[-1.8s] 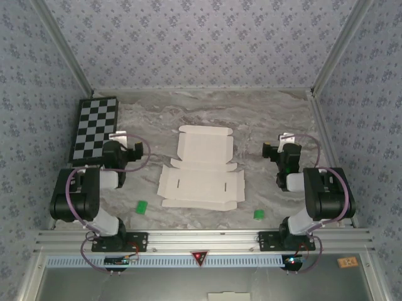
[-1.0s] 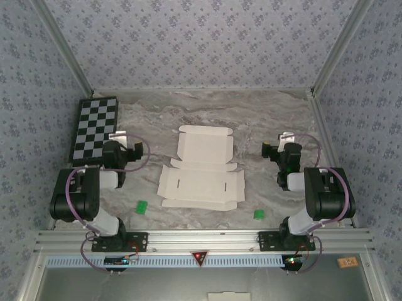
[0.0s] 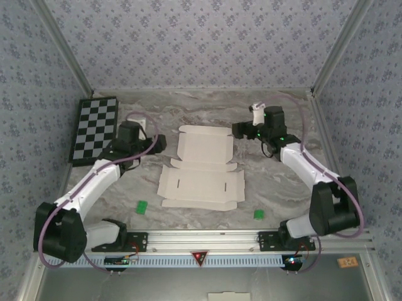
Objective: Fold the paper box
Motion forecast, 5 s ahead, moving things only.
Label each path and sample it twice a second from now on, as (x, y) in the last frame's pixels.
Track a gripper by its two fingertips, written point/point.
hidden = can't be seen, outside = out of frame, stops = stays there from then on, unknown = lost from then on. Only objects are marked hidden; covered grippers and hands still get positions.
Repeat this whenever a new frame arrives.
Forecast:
robot's left gripper: (143, 141)/(162, 139) (169, 177)/(187, 176) (175, 192)/(192, 189) (165, 180)/(181, 175) (163, 155)/(178, 150) (178, 137)/(192, 134) (194, 141)/(208, 139) (175, 156)/(190, 154) (168, 176)/(183, 173) (169, 155)/(183, 152) (172, 142)/(186, 140)
robot's right gripper: (235, 126)/(253, 122) (202, 130)/(215, 128) (195, 143)/(207, 142) (212, 144)/(225, 146) (220, 163)/(234, 164) (202, 180)/(216, 179) (197, 173)/(209, 173) (199, 146)/(210, 147) (195, 149)/(204, 150) (213, 149)/(222, 152) (216, 151)/(226, 155)

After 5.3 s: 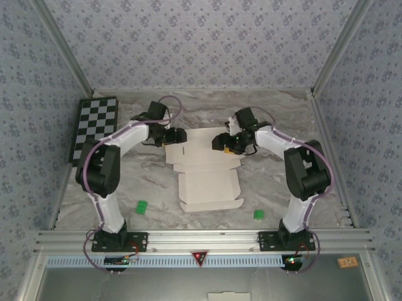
robot's left gripper: (169, 143)/(183, 140) (167, 149)/(181, 146) (166, 161)/(181, 157) (169, 159)/(182, 155) (168, 162)/(179, 159) (171, 167)/(182, 164) (177, 164)/(184, 162) (186, 165)/(192, 163) (189, 166)/(192, 164) (189, 166)/(191, 165) (184, 168)/(188, 167)
robot's right gripper: (213, 149)/(224, 151) (203, 155)/(214, 157) (199, 167)/(210, 169) (198, 166)/(208, 168) (197, 165)/(206, 168) (197, 166)/(206, 168) (197, 166)/(205, 169) (198, 167)/(205, 169) (202, 168)/(207, 169) (211, 166)/(216, 168) (210, 164)/(215, 166)

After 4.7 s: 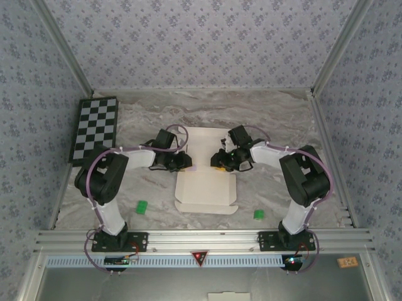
robot's left gripper: (188, 167)/(191, 165) (181, 162)/(186, 161) (169, 141)/(176, 139) (168, 127)/(177, 123) (169, 130)/(179, 126) (170, 133)/(180, 129) (174, 132)/(181, 129) (180, 133)/(187, 130) (183, 133)/(188, 130) (184, 135)/(192, 131) (184, 135)/(188, 134)
robot's right gripper: (211, 166)/(216, 168) (209, 162)/(215, 164) (204, 144)/(209, 146) (203, 130)/(208, 133) (203, 132)/(207, 135) stops

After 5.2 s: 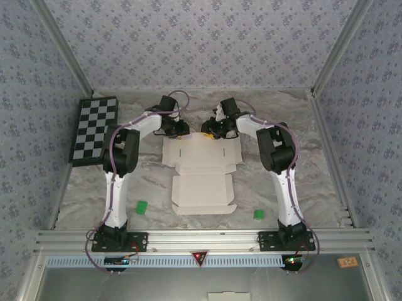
robot's left gripper: (183, 136)/(188, 135) (183, 136)/(187, 135) (178, 127)/(184, 126) (167, 150)/(175, 149) (160, 160)/(170, 160) (159, 149)/(170, 147) (165, 146)/(171, 145) (171, 140)/(172, 140) (179, 130)/(180, 130) (183, 129)/(183, 129) (184, 128)/(184, 129)
robot's right gripper: (201, 133)/(205, 135) (202, 134)/(206, 136) (207, 131)/(211, 133) (214, 143)/(219, 145) (213, 151)/(218, 153) (214, 151)/(219, 153) (215, 149)/(220, 151) (223, 140)/(228, 142) (226, 123)/(234, 123) (223, 134)/(230, 130) (222, 139)/(224, 137)

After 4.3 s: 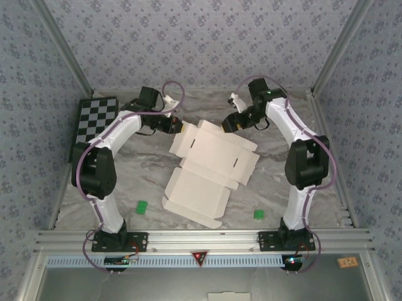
flat cardboard box blank: (208, 171) (206, 171) (204, 171) (206, 167) (210, 160) (209, 160) (204, 159) (198, 160) (197, 159) (198, 159) (200, 162)
robot's left gripper: (182, 129)/(183, 129) (184, 128)/(184, 128) (182, 128)/(183, 128) (171, 116)/(178, 117) (181, 139)/(188, 139) (186, 168)/(189, 168) (188, 171)/(189, 170) (188, 170)/(189, 170) (187, 170)/(189, 170) (179, 172)/(181, 172) (183, 174)/(186, 174)
robot's right gripper: (223, 130)/(232, 127) (223, 136)/(226, 132) (222, 140)/(223, 140) (230, 143)/(230, 142) (241, 147)/(241, 147) (243, 151)/(243, 151) (229, 144)/(229, 144) (212, 144)/(212, 144) (210, 144)/(210, 144) (211, 143)/(211, 143) (216, 141)/(217, 140)

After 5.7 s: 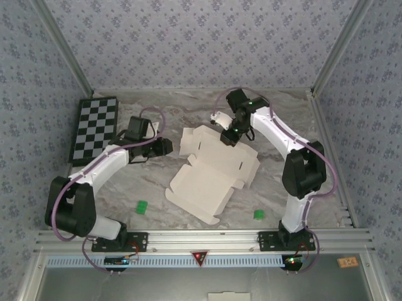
flat cardboard box blank: (212, 172) (212, 181) (213, 176) (215, 170) (215, 171) (217, 167) (214, 166) (210, 166) (209, 171) (208, 173) (207, 174)
robot's left gripper: (166, 149)/(172, 148) (170, 140)/(180, 139) (176, 140)/(185, 139) (188, 136)/(192, 137) (189, 138)/(190, 138) (190, 133)/(190, 133) (190, 132)/(190, 132) (193, 136)/(193, 136) (189, 139)/(190, 140) (191, 140)/(192, 141) (191, 144)/(192, 144)

